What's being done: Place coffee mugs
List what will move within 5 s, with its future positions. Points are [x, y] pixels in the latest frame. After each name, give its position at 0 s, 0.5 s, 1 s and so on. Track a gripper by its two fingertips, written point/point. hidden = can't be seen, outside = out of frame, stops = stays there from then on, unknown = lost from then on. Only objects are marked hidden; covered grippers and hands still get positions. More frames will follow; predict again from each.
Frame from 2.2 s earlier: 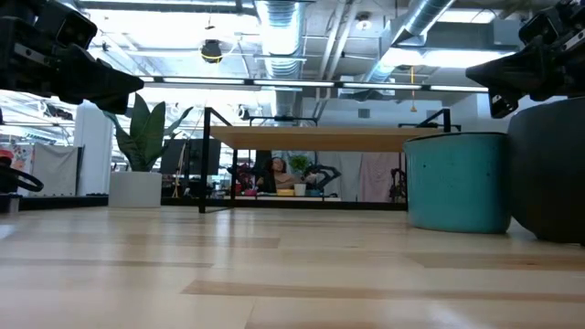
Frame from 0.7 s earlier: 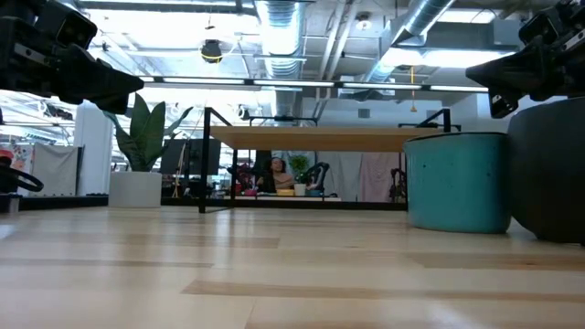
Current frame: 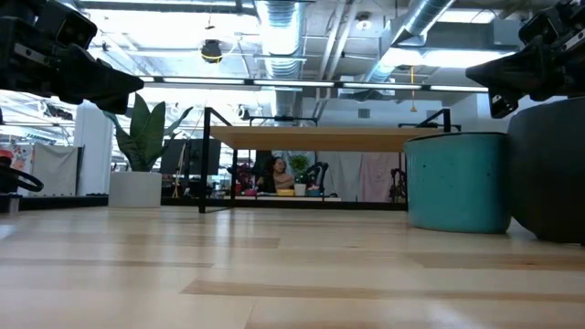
teal mug: [458, 183] [458, 183] [458, 183] [458, 183] [458, 183] [458, 183] [458, 183] [459, 182] [465, 165] [383, 33] [379, 87]
right gripper: [466, 73]/[495, 116] [466, 73]/[495, 116] [466, 71]/[494, 115] [469, 34]/[494, 97] [460, 23]/[487, 86] [446, 84]/[446, 102] [464, 137]/[460, 135] [478, 161]/[473, 159] [473, 143]/[470, 142] [416, 5]/[421, 9] [394, 76]/[400, 77]

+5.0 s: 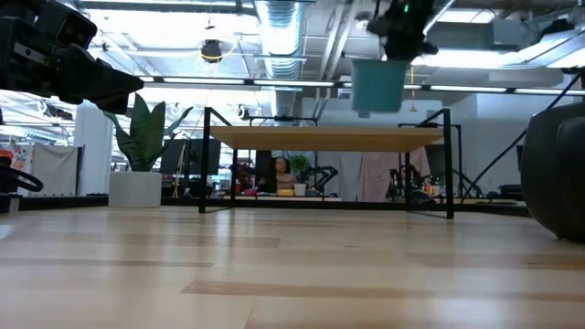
teal mug: [378, 86] [383, 103] [381, 109] stops
right gripper: [394, 75]/[399, 76] [398, 94]/[404, 94] [396, 101]/[403, 101] [390, 103]/[400, 104] [388, 103]/[402, 104] [393, 90]/[406, 93] [408, 48]/[414, 52] outside [537, 46]/[543, 42] [539, 74]/[548, 71] [541, 110]/[554, 107]

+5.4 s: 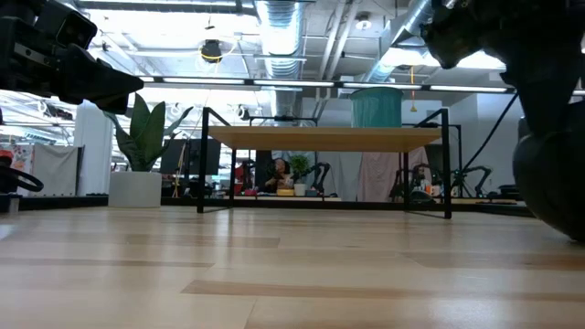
dark grey rounded mug: [580, 172] [575, 171] [566, 171] [540, 171] [497, 148] [449, 110] [400, 71] [395, 80] [390, 89] [388, 94] [390, 96]
right gripper: [543, 139]/[559, 136] [527, 129]/[541, 129] [512, 131]/[524, 131] [507, 137]/[516, 135] [482, 117]/[489, 115] [438, 80]/[444, 80] [395, 43]/[399, 45] [392, 53]/[396, 54] [388, 63]/[392, 63] [385, 69]/[388, 69] [385, 71]/[388, 71]

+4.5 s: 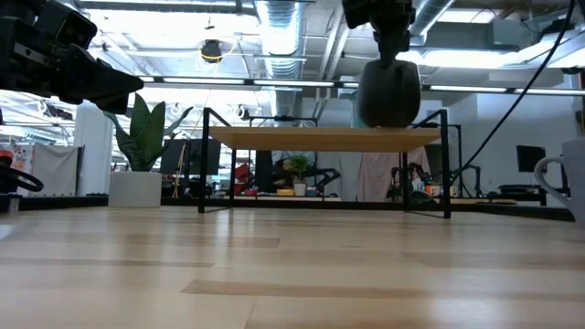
right gripper: [385, 69]/[388, 69] [385, 71]/[388, 71] [384, 72]/[388, 72] [382, 74]/[388, 74] [382, 75]/[388, 75] [382, 75]/[388, 75] [382, 76]/[388, 76] [381, 75]/[388, 76] [375, 50]/[379, 52] [463, 40]/[471, 40] [552, 30]/[562, 27]

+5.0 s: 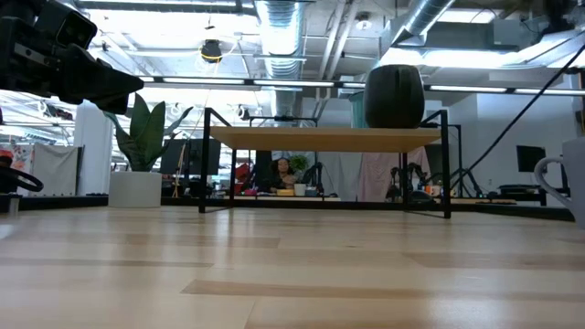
pale grey mug: [583, 183] [583, 183] [583, 183] [544, 143] [444, 44] [314, 42] [316, 90] [329, 108] stops
right gripper: [552, 30]/[562, 27] [565, 77]/[571, 75] [577, 123]/[580, 122] [554, 108]/[556, 108] [475, 0]/[483, 0] [297, 46]/[302, 44] [314, 77]/[318, 76] [324, 98]/[328, 97] [322, 98]/[325, 96] stops

